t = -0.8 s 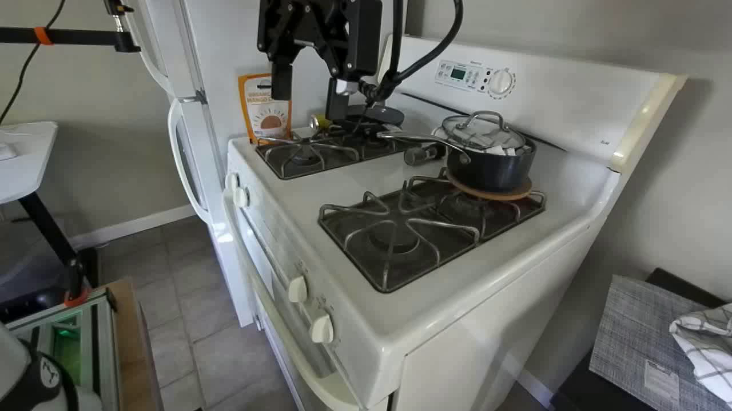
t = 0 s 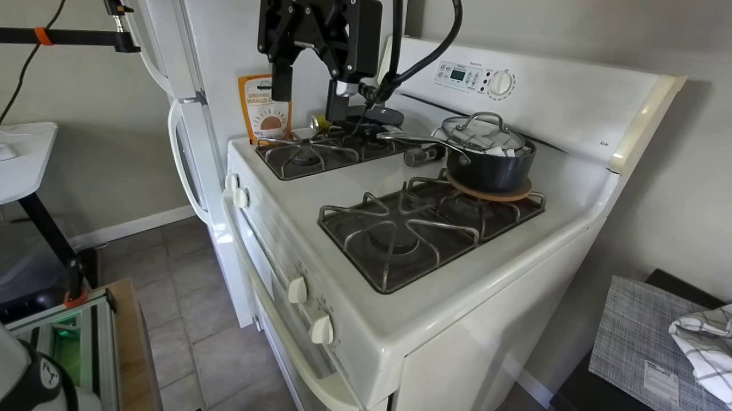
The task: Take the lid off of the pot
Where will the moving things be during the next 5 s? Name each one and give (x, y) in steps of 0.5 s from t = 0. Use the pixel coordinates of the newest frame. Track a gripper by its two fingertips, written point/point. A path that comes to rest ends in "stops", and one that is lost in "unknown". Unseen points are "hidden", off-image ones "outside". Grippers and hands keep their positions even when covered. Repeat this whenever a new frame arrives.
gripper: (335, 121)/(283, 103) (364, 103)/(315, 91) (444, 55)/(385, 59) (459, 48)/(398, 55) (459, 47)/(398, 54) (459, 47)/(398, 54) (514, 17)/(446, 32) (511, 56)/(459, 54) (514, 55)/(462, 53) (498, 90)/(467, 79) (489, 106)/(467, 95)

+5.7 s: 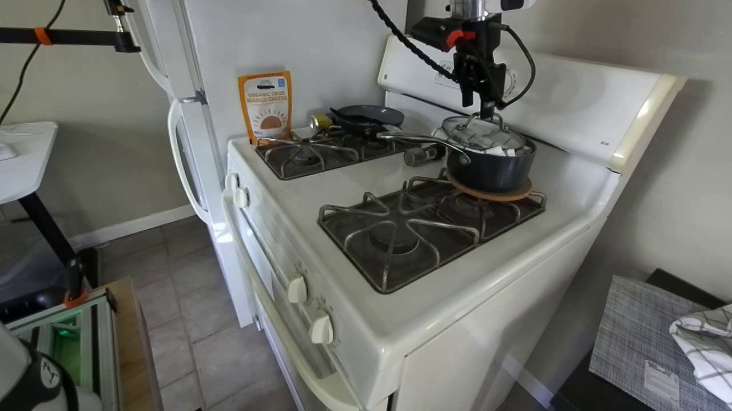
glass pot lid: (484, 131) (483, 131) (482, 132) (475, 128) (454, 113) (433, 98) (414, 97) (395, 101) (376, 106) (368, 106) (370, 114)
gripper: (487, 118)/(469, 107) (480, 122)/(471, 116) (475, 129)/(466, 123) (473, 128)/(470, 126) (476, 113)/(472, 111) (441, 94)/(437, 93) (401, 85)/(396, 84) (403, 88)/(399, 88) (377, 102)/(373, 102) (368, 103)/(364, 103) (371, 110)/(367, 110)

